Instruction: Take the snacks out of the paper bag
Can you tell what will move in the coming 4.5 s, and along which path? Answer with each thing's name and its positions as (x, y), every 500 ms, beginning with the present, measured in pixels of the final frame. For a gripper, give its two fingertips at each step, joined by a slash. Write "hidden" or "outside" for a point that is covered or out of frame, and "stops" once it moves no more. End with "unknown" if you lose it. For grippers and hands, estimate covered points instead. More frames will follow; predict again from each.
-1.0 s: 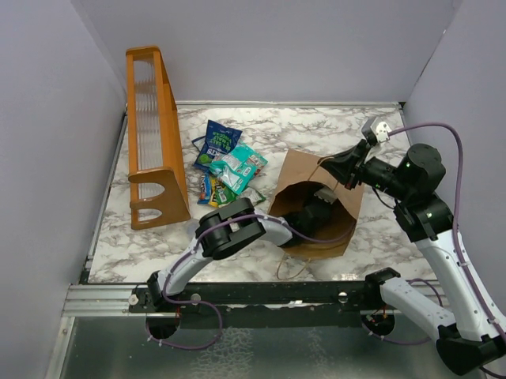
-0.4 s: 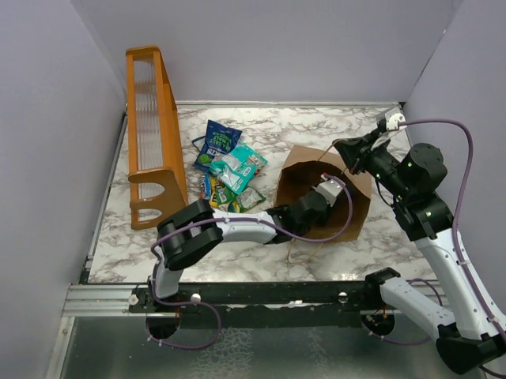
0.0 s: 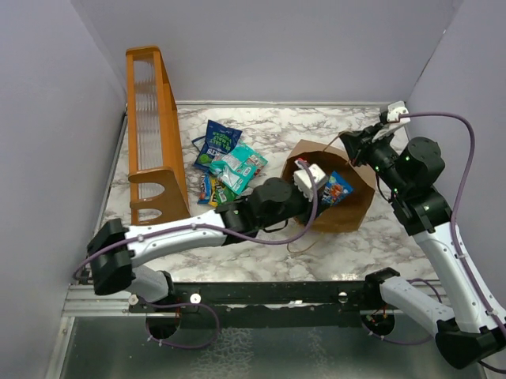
brown paper bag: (329, 187) (336, 180) (346, 182) (343, 191) (321, 188) (320, 186) (316, 177) (318, 170) (320, 162) (319, 160)
small blue snack packet: (334, 190) (296, 156) (262, 116) hidden hidden hidden hidden hidden (214, 158) (214, 158)
robot's left gripper: (324, 198)/(329, 205) (285, 168)/(292, 175) (249, 132)/(258, 134) (225, 157)/(232, 158) (215, 163)/(227, 164) (209, 157)/(232, 158) (208, 145)/(237, 148) (209, 142)/(238, 146) (207, 133)/(236, 139) (177, 76)/(215, 87)
robot's right gripper: (342, 132)/(342, 132) (355, 122)/(355, 122) (371, 121)/(371, 121) (364, 121)/(364, 121) (353, 125)/(353, 125) (338, 122)/(338, 122) (344, 110)/(344, 110) (361, 107)/(362, 107) (353, 100)/(385, 102) (406, 111)/(448, 106)

